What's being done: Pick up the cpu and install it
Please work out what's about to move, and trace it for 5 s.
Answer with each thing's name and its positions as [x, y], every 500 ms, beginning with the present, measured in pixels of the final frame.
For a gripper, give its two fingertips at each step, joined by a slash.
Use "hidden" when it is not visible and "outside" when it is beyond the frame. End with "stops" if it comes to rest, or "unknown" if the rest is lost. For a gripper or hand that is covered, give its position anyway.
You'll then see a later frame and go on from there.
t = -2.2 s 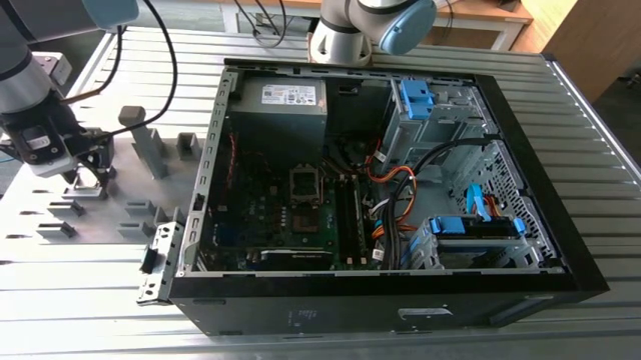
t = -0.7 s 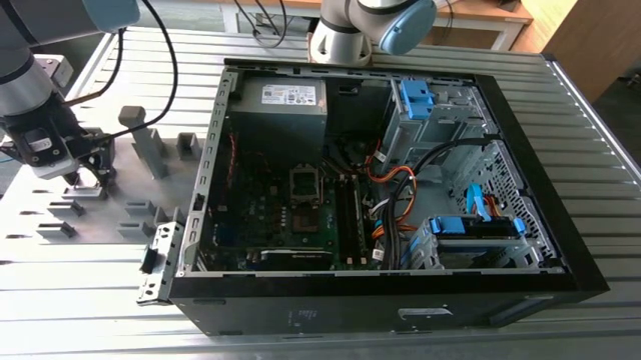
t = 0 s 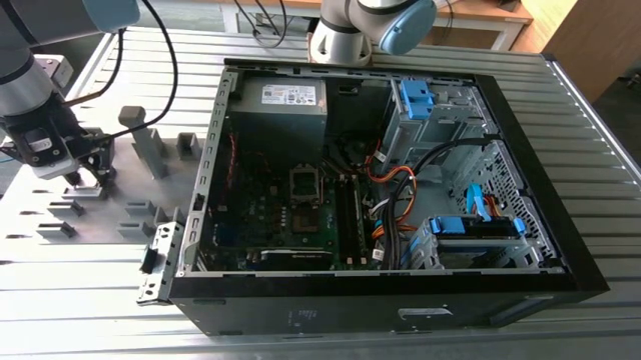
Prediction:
square silver CPU chip: [88, 181] [88, 181] [87, 180] [85, 178] [83, 175] [79, 171] [73, 165] [68, 157] [61, 149] [55, 141] [48, 133]
gripper: [111, 187]/[83, 188] [109, 187]/[85, 188] [109, 187]/[85, 188] [108, 186]/[83, 186] [105, 182]/[80, 183] [102, 178]/[76, 179] [97, 172]/[71, 173] [91, 164]/[63, 165] [84, 157]/[56, 157] [78, 149]/[50, 150] [73, 142]/[43, 143]

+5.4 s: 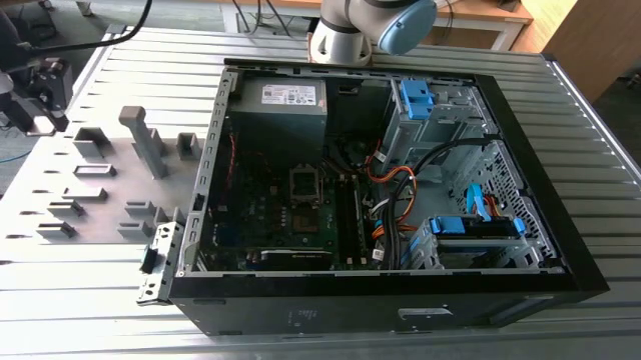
square silver CPU chip: [43, 126] [36, 118] [29, 110] [23, 103] [19, 98] [16, 94] [13, 91] [10, 88] [11, 87] [20, 87] [32, 87]
gripper: [67, 136]/[37, 136] [61, 128]/[30, 129] [56, 122]/[24, 122] [50, 114]/[17, 115] [45, 108]/[11, 108] [44, 107]/[10, 107] [42, 105]/[8, 105] [38, 99]/[3, 100] [39, 99]/[4, 99] [46, 99]/[11, 99] [57, 99]/[22, 99]

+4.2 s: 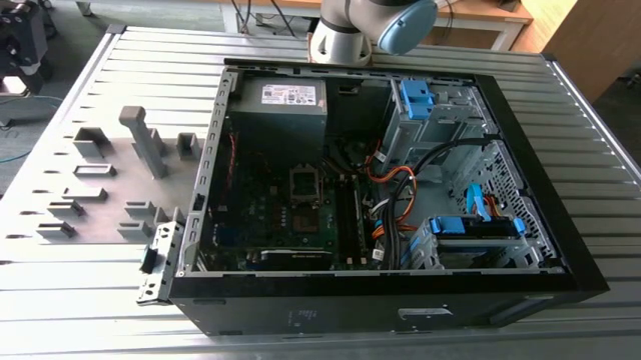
square silver CPU chip: [12, 87] [25, 87] [37, 88] [50, 88] [63, 88] [77, 89] [92, 90] [108, 91] [122, 91] [136, 92] [150, 92]
gripper: [41, 99]/[6, 99] [49, 99]/[15, 99] [63, 99]/[28, 99] [77, 100]/[43, 100] [91, 100]/[57, 100] [104, 100]/[70, 100] [117, 100]/[84, 100] [133, 100]/[100, 100] [148, 101]/[115, 100] [161, 101]/[128, 101] [173, 101]/[140, 101]

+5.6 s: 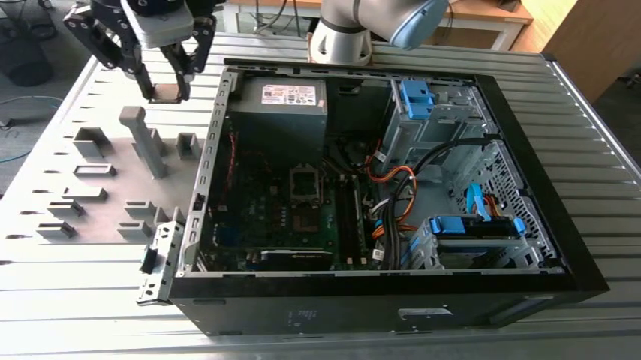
square silver CPU chip: [166, 93] [175, 93] [185, 94] [195, 94] [205, 95] [217, 95] [230, 95] [242, 96] [255, 96] [268, 97] [279, 97]
gripper: [186, 101]/[154, 101] [196, 101]/[164, 101] [206, 102]/[175, 101] [216, 102]/[184, 101] [226, 102]/[195, 102] [236, 102]/[205, 102] [249, 102]/[218, 102] [262, 102]/[231, 102] [274, 103]/[244, 102] [285, 103]/[256, 102] [296, 103]/[267, 102]

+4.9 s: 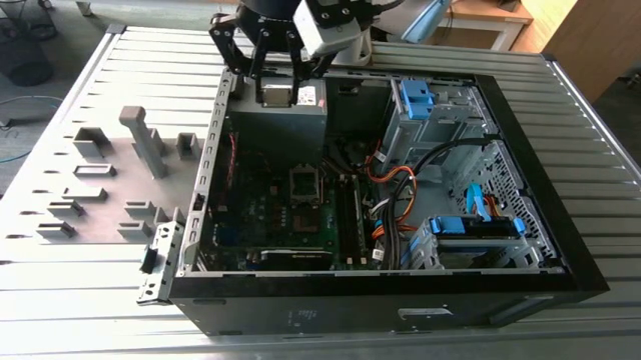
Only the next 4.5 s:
square silver CPU chip: [276, 97] [287, 98] [298, 98] [311, 99] [314, 99] [316, 99] [316, 99] [316, 102] [317, 108] [317, 115]
gripper: [294, 103]/[265, 102] [305, 103]/[275, 102] [315, 103]/[285, 103] [325, 103]/[296, 103] [331, 103]/[302, 103] [331, 103]/[302, 103] [331, 103]/[302, 103] [331, 105]/[302, 105] [332, 112]/[302, 112] [333, 120]/[303, 119]

